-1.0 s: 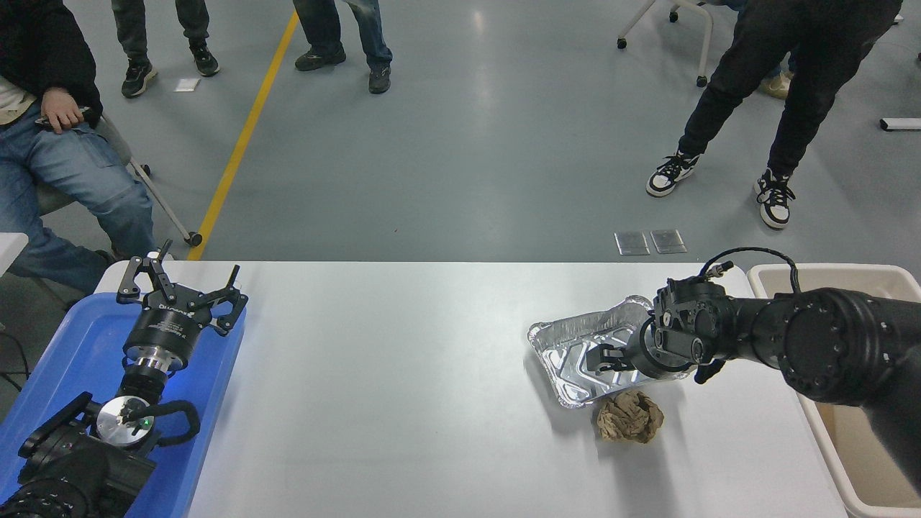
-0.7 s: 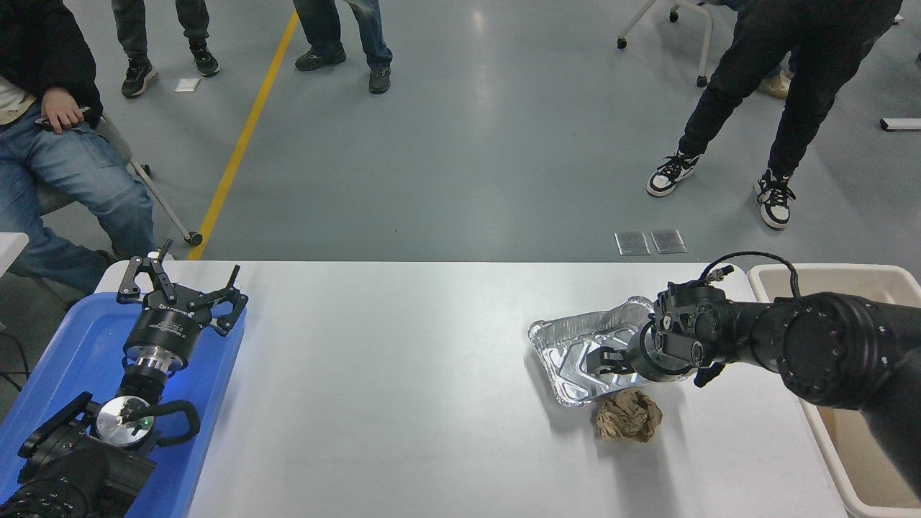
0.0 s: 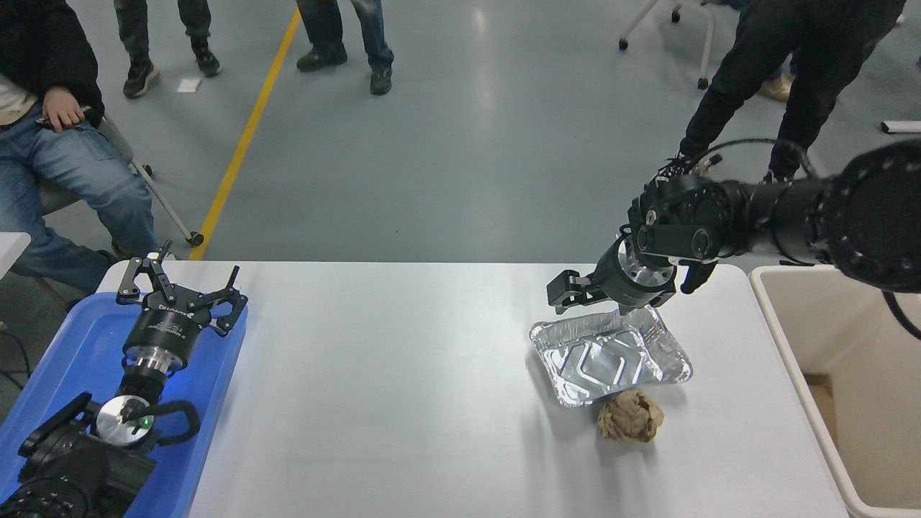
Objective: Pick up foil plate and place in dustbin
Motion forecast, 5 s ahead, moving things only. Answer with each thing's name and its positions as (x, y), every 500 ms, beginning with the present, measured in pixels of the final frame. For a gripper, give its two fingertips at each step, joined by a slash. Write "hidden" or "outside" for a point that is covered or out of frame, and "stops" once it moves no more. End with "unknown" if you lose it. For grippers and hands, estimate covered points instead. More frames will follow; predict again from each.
foil tray: (609, 353) (609, 353) (609, 353) (609, 353) (609, 353) (609, 353) (604, 353) (594, 323) (609, 278) (646, 188) (718, 132)
robot's right gripper: (568, 309)/(628, 310) (640, 222)/(716, 223) (692, 195)/(775, 192) (715, 259)/(783, 245) (650, 322)/(705, 315) (641, 347)/(692, 342) (653, 350)/(676, 348) (655, 349)/(655, 349) (663, 309)/(663, 309) (738, 194)/(738, 194) (815, 138)/(815, 138)

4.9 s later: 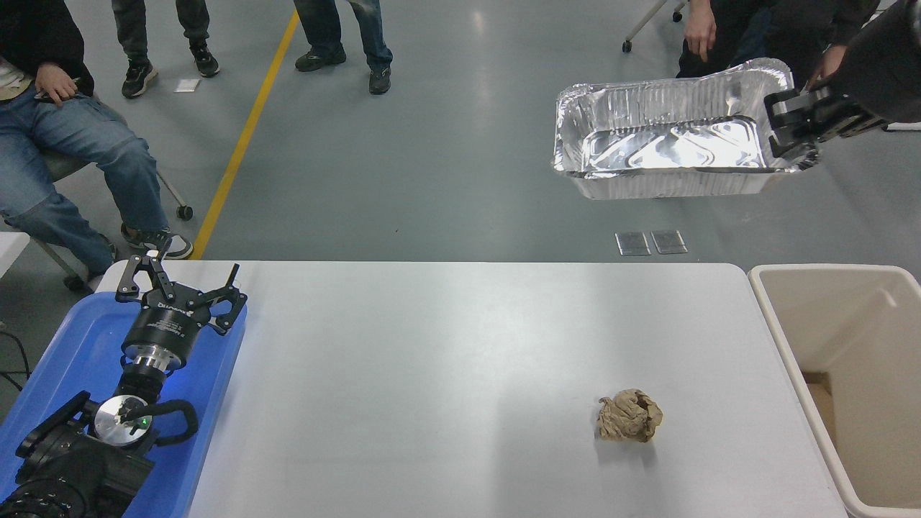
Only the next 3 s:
foil tray: (676, 132) (887, 130) (912, 250) (885, 347) hidden hidden hidden
robot's right gripper: (788, 147)/(788, 147) outside outside outside (896, 411)/outside (869, 291)/outside (720, 273)/(792, 283)

